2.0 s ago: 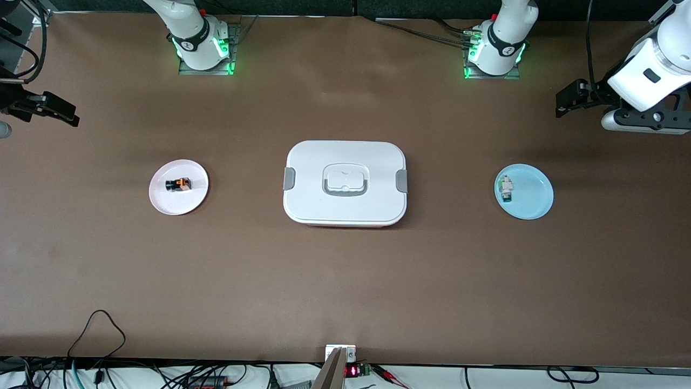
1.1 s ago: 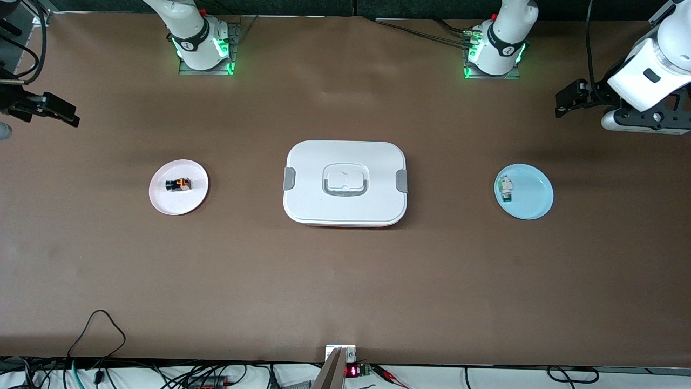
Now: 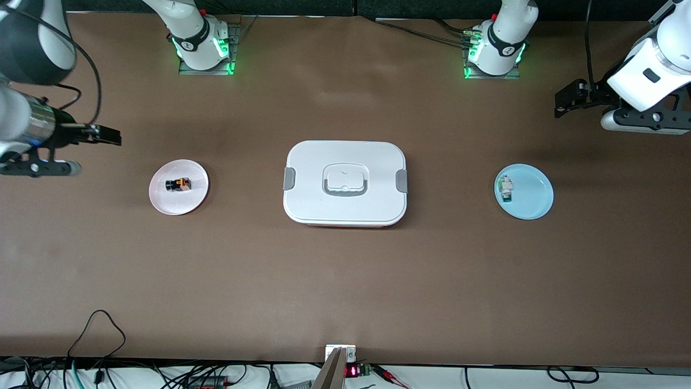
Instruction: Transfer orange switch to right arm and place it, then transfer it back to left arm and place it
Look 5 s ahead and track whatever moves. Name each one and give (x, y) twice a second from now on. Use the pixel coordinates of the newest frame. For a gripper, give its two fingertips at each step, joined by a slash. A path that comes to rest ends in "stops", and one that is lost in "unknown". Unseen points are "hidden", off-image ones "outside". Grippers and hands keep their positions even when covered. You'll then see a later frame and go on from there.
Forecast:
robot's right gripper: (80, 141)/(118, 142) (99, 161)/(135, 161) (125, 176)/(157, 176) (146, 180)/(176, 179) (152, 183)/(181, 181) (163, 188)/(192, 184) (163, 188)/(192, 184) (163, 188)/(191, 183) (165, 187)/(193, 182) stops

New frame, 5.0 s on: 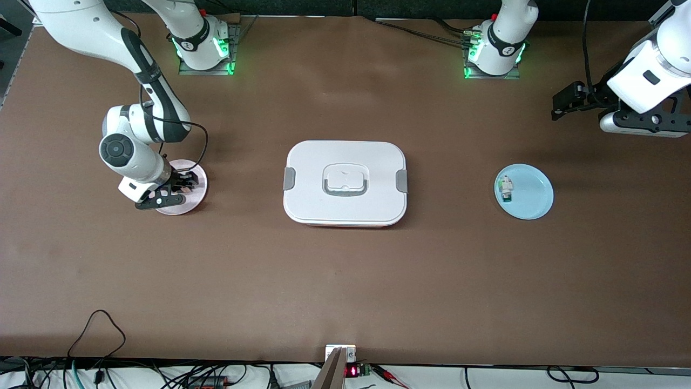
orange and black switch: (179, 184) (180, 177) (186, 167) (214, 154) (244, 142) (279, 129) (298, 137) (333, 135) (360, 135) (378, 137) (394, 138)
robot's left gripper: (553, 117)/(597, 120) (553, 116)/(597, 120) (553, 116)/(596, 119) (553, 116)/(596, 119) (552, 116)/(595, 119) (551, 115)/(594, 119) (535, 99)/(576, 104) (496, 77)/(529, 89) (447, 95)/(466, 107) (429, 125)/(433, 126) (443, 135)/(435, 133)
robot's right gripper: (169, 189)/(190, 186) (167, 183)/(190, 179) (170, 174)/(196, 165) (202, 162)/(228, 144) (240, 159)/(259, 132) (281, 149)/(291, 115) (305, 159)/(309, 124) (343, 157)/(346, 120) (374, 154)/(376, 119) (388, 158)/(392, 123) (401, 156)/(406, 122)

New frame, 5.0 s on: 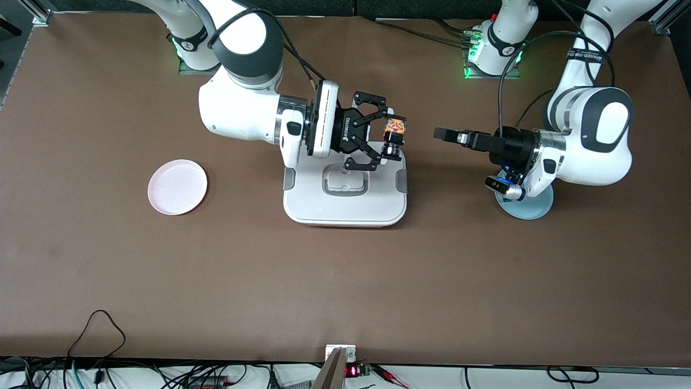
orange and black switch: (394, 138) (393, 139) (393, 140) (393, 140) (393, 140) (394, 141) (401, 141) (428, 142) (467, 147) (494, 157) (515, 177)
robot's left gripper: (444, 135)/(435, 133) (409, 137)/(400, 133) (397, 128)/(390, 125) (393, 127)/(388, 124) (391, 127)/(388, 125) (392, 128)/(389, 127) (394, 128)/(394, 128) (425, 125)/(430, 131) (470, 133)/(475, 142) (501, 147)/(504, 158) (525, 170)/(527, 181)
robot's right gripper: (401, 156)/(406, 122) (400, 157)/(405, 122) (400, 158)/(405, 124) (399, 158)/(405, 124) (400, 159)/(405, 124) (396, 163)/(403, 117) (395, 163)/(403, 117) (339, 181)/(351, 135) (259, 201)/(275, 162) (221, 188)/(241, 159) (186, 151)/(216, 139)

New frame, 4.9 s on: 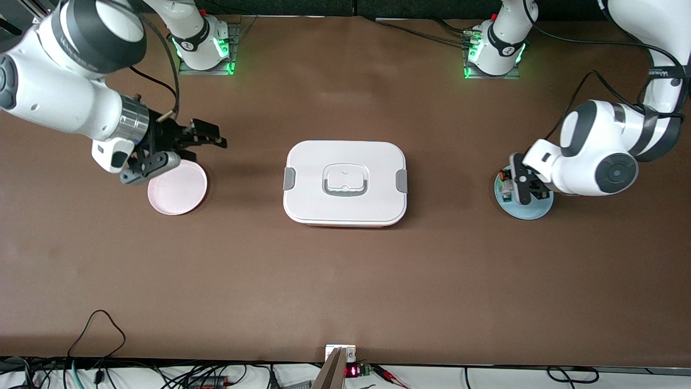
orange and black switch: (513, 175) (523, 186) (529, 192) stops
robot's left gripper: (520, 167)/(522, 178) (537, 182)/(537, 192) (537, 189)/(538, 198) (538, 189)/(539, 198) (538, 185)/(540, 202) (542, 179)/(550, 207) (547, 171)/(565, 197) (568, 156)/(599, 178) (574, 142)/(614, 153) (583, 129)/(626, 139) (574, 124)/(618, 133)
robot's right gripper: (196, 159)/(224, 145) (135, 131)/(170, 121) (65, 134)/(110, 131) (57, 134)/(103, 131) (40, 141)/(84, 141) (24, 149)/(69, 151) (18, 152)/(64, 155) (22, 153)/(68, 155) (23, 148)/(68, 150) stops

